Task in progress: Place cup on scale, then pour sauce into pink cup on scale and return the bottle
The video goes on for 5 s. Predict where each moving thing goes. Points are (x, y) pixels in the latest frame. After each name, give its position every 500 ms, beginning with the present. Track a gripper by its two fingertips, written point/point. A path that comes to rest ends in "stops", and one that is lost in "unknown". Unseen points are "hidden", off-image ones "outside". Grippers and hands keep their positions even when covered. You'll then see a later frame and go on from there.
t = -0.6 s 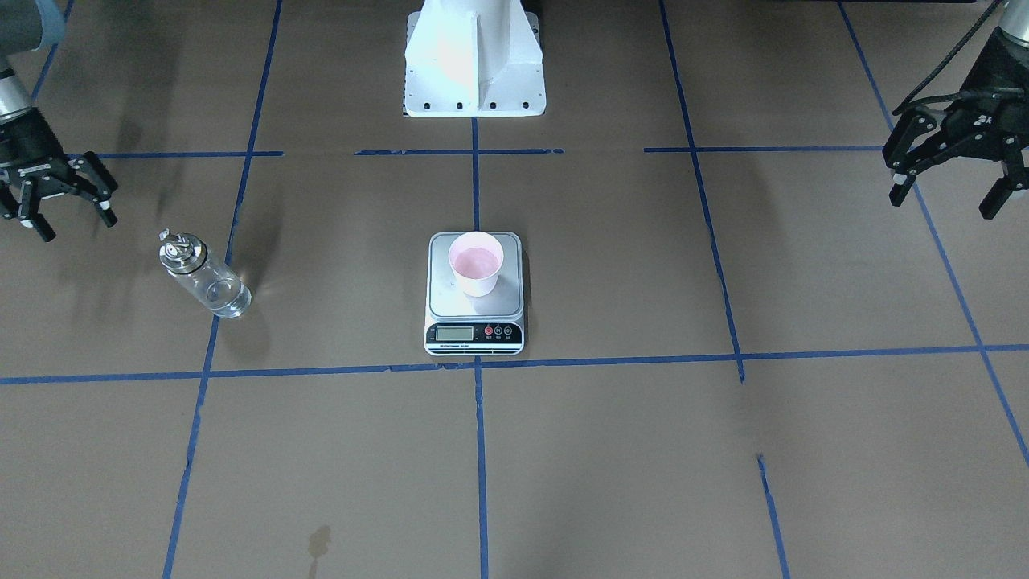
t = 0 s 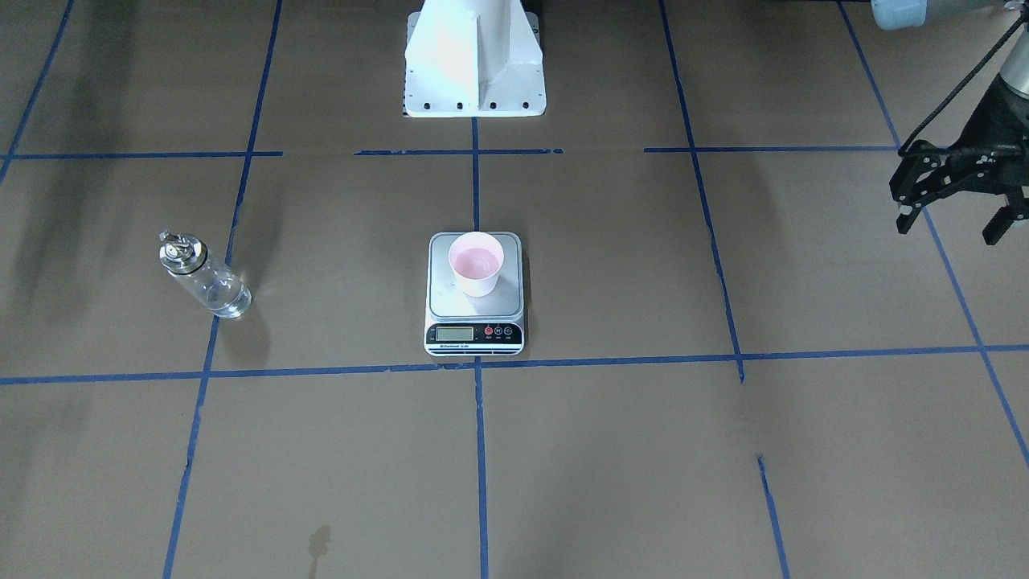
robot's left gripper: (986, 246)/(907, 235) outside/(1019, 273) outside outside outside outside stops

